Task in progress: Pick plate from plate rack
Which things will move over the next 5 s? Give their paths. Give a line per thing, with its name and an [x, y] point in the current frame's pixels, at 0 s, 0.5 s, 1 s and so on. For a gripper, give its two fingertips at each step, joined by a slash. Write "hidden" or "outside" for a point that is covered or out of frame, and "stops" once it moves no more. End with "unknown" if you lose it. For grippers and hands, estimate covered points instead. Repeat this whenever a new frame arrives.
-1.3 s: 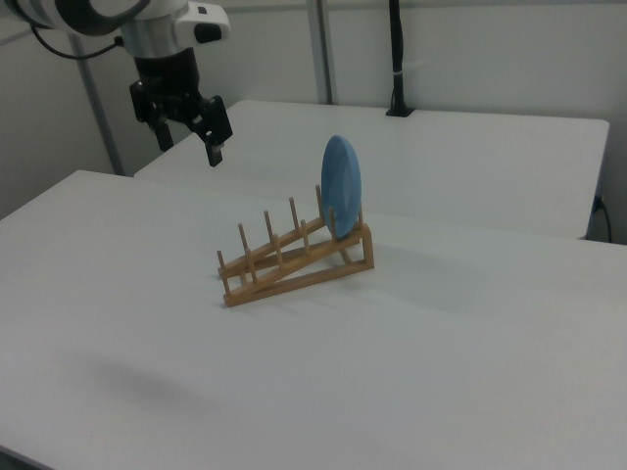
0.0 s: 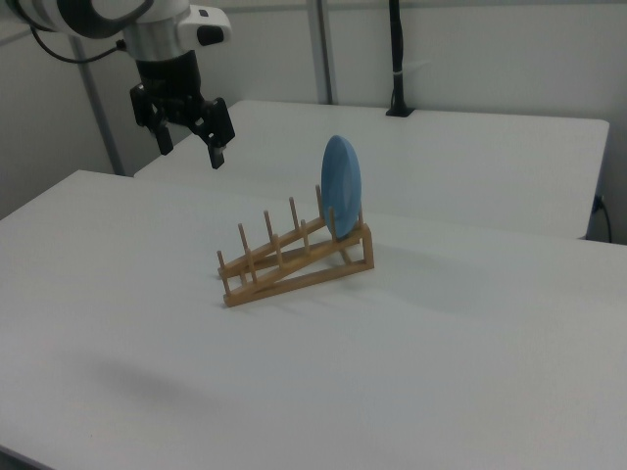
blue plate: [341, 186] [341, 186] [341, 186] [341, 186] [341, 186] [326, 196] [306, 210] [285, 224] [275, 294] [271, 335] [270, 340]
gripper: [218, 165]/[171, 153] [264, 176]/[211, 174] [338, 176]/[289, 176] [373, 189]/[331, 184] [368, 198]/[345, 191] [359, 191]/[356, 190] [353, 165]/[349, 164] [317, 205]/[313, 204] [312, 312]/[308, 309] [307, 366]/[303, 363] [322, 365]/[299, 349]

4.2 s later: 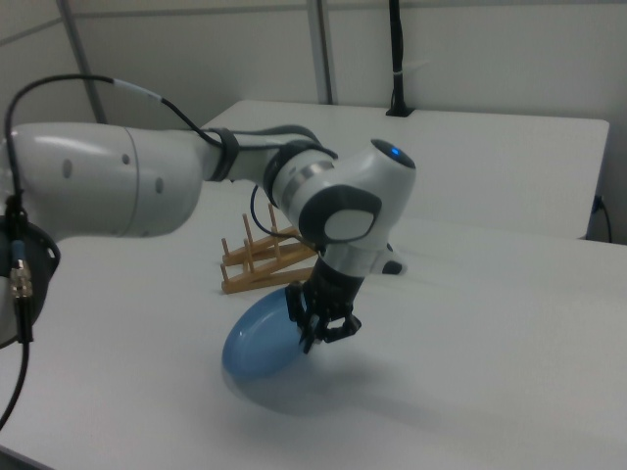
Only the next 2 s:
blue plate: [271, 333] [270, 337] [269, 342] stops
gripper: [308, 350]/[304, 348] [309, 371]/[302, 366] [338, 326]/[299, 302] [261, 215]/[223, 190] [182, 186]/[151, 164]

